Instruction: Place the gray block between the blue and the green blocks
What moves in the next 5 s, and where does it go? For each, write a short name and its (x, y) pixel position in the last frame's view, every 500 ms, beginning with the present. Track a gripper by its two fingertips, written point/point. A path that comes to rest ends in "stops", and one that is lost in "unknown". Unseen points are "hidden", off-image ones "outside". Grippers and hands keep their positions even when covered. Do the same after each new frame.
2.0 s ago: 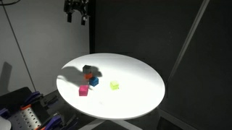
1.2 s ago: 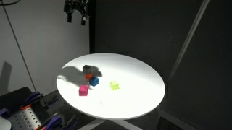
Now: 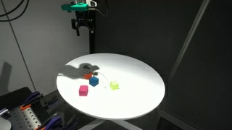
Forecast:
gripper: (91, 37)/(79, 36) (93, 43)/(82, 42) (94, 47)/(83, 46) (94, 47)/(83, 46) (94, 50)/(84, 49) (94, 55)/(83, 54) (92, 60)/(82, 58) (92, 64)/(82, 62) (91, 68)/(81, 66) (90, 69)/(81, 67) (89, 69)/(83, 68)

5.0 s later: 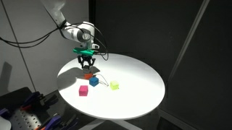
gray block: (87, 69) (87, 67) (88, 61) (95, 61) (101, 64) (103, 68) (105, 72) (105, 74) (105, 74) (104, 76) (101, 82)
gripper: (89, 69)/(83, 68) (89, 67)/(83, 66) (90, 61)/(84, 60) (95, 60)/(90, 58) (102, 64)/(97, 62) (105, 68)/(100, 65) (106, 72)/(101, 70) (106, 75)/(101, 72) (106, 75)/(101, 72) (106, 75)/(101, 72) (107, 75)/(99, 71)

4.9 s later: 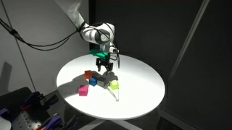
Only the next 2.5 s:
gripper: (107, 75)/(99, 72) (107, 75)/(98, 71) (103, 68)/(95, 65) (97, 60)/(88, 57) (90, 56)/(81, 53) (88, 49)/(79, 47)

